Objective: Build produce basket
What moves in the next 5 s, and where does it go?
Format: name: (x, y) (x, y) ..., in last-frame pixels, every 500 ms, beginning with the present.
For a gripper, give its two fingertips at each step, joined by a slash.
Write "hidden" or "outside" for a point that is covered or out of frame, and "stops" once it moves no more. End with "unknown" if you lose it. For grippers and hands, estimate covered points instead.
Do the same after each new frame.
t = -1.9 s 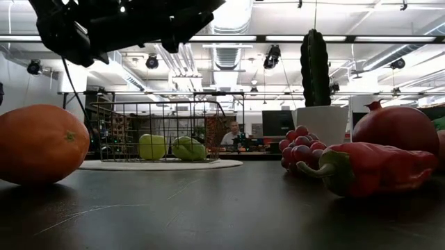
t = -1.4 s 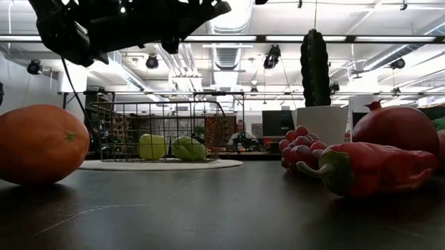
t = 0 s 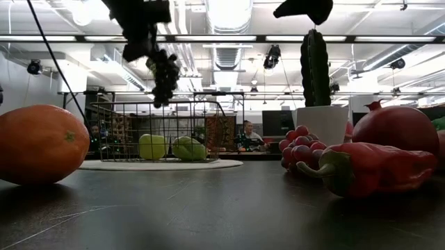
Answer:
dark grape bunch: (163, 76) (140, 108) (140, 122) (138, 130) (162, 146) stops
green chayote: (189, 149) (189, 149) (189, 149) (189, 149) (195, 148) stops
left gripper: (151, 57)/(157, 54) (133, 92)/(141, 90) (133, 102)/(140, 100) (127, 107)/(136, 103) (128, 105)/(138, 98) (154, 78)/(161, 70) (181, 35)/(188, 31) outside outside outside outside
right gripper: (274, 15)/(280, 0) (275, 26)/(280, 1) (278, 33)/(281, 9) (279, 36)/(282, 14) (280, 37)/(282, 15) (282, 42)/(281, 21) (288, 64)/(278, 47) (304, 99)/(288, 88) (321, 133)/(299, 129) (325, 144)/(300, 140) (321, 147)/(295, 144)

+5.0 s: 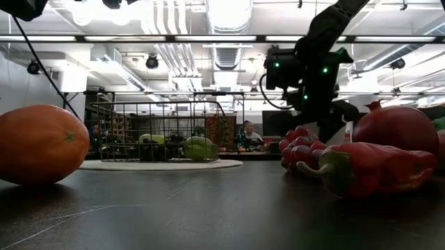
yellow-orange oblong fruit: hidden (293, 151) (291, 149) (272, 67) hidden hidden hidden (218, 47) (200, 82) (199, 119) (197, 138)
left gripper: outside outside outside outside outside outside outside (226, 31)/(218, 27) (210, 70)/(204, 65) (210, 108)/(206, 101) (215, 120)/(211, 112)
right gripper: (321, 147)/(295, 144) (311, 148)/(289, 145) (305, 147)/(287, 144) (286, 66)/(280, 59) outside outside (243, 1)/(246, 0) (274, 3)/(280, 0) (293, 19)/(299, 6) (293, 36)/(295, 19) (291, 43)/(291, 27)

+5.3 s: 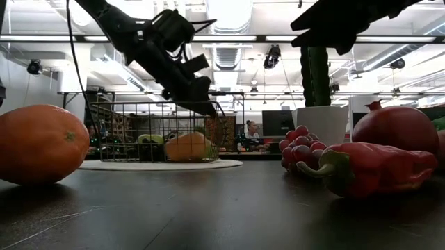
red pomegranate: (396, 140) (396, 140) (396, 140) (396, 140) (401, 136) (381, 120) (314, 92) (246, 65) (205, 58) (203, 83) (201, 108)
left gripper: (216, 117)/(211, 110) (210, 60)/(218, 53) outside outside outside outside outside outside outside outside outside
right gripper: (291, 44)/(291, 26) (303, 46)/(304, 12) (351, 83)/(346, 68) (375, 108)/(368, 105) (369, 111)/(363, 108) (348, 98)/(344, 95) (295, 71)/(294, 68) (241, 43)/(244, 42) (208, 38)/(212, 36) (203, 64)/(209, 63) (199, 90)/(205, 90)

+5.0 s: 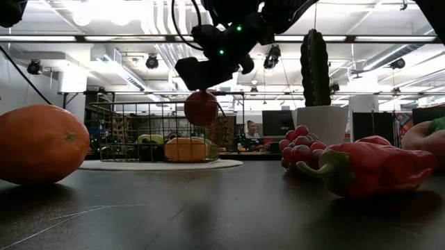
red pomegranate: (201, 108) (202, 115) (201, 122) (200, 126) stops
right gripper: (199, 90)/(205, 90) (197, 96)/(208, 95) (199, 83)/(211, 82) (224, 71)/(230, 70) (283, 60)/(272, 61) (328, 72)/(310, 77) (363, 100)/(341, 108) (386, 128)/(358, 135) (390, 146)/(360, 148) (386, 154)/(361, 155) (384, 150)/(361, 151)

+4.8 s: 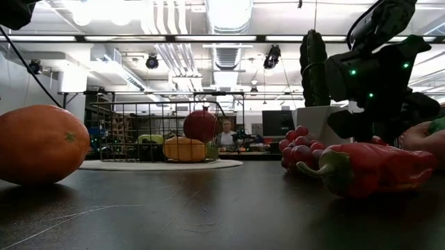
red-yellow mango: (369, 151) (368, 144) (329, 105) (251, 21) (232, 17) (227, 16) (222, 15) (220, 16) (219, 18) (187, 42) (150, 75)
left gripper: outside outside outside outside outside outside (223, 0)/(218, 8) (223, 0)/(218, 8) (224, 0)/(218, 7) (200, 24)/(192, 26) (173, 59)/(163, 54)
right gripper: (384, 155)/(362, 156) (384, 144)/(360, 145) (344, 92)/(330, 95) (260, 13)/(268, 21) (238, 13)/(245, 22) (232, 11)/(240, 21) (227, 9)/(236, 21) (228, 7)/(239, 23) (230, 4)/(243, 26) (244, 7)/(250, 33) (256, 15)/(255, 42)

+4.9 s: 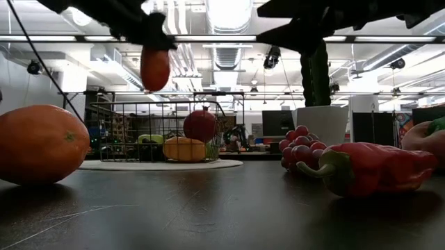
red-yellow mango: (155, 67) (140, 101) (138, 116) (138, 122) (127, 135) (129, 144) stops
left gripper: (177, 48)/(166, 44) (164, 91)/(155, 82) (163, 108)/(155, 98) (163, 114)/(155, 103) (165, 108)/(166, 99) (168, 83)/(166, 74) outside outside outside outside outside
right gripper: (257, 11)/(256, 39) (254, 27)/(255, 52) (252, 33)/(255, 56) (252, 33)/(255, 56) (252, 33)/(255, 56) (252, 35)/(255, 58) (264, 28)/(257, 63) (307, 62)/(287, 90) (372, 122)/(335, 132) (422, 171)/(377, 166) (414, 174)/(391, 168)

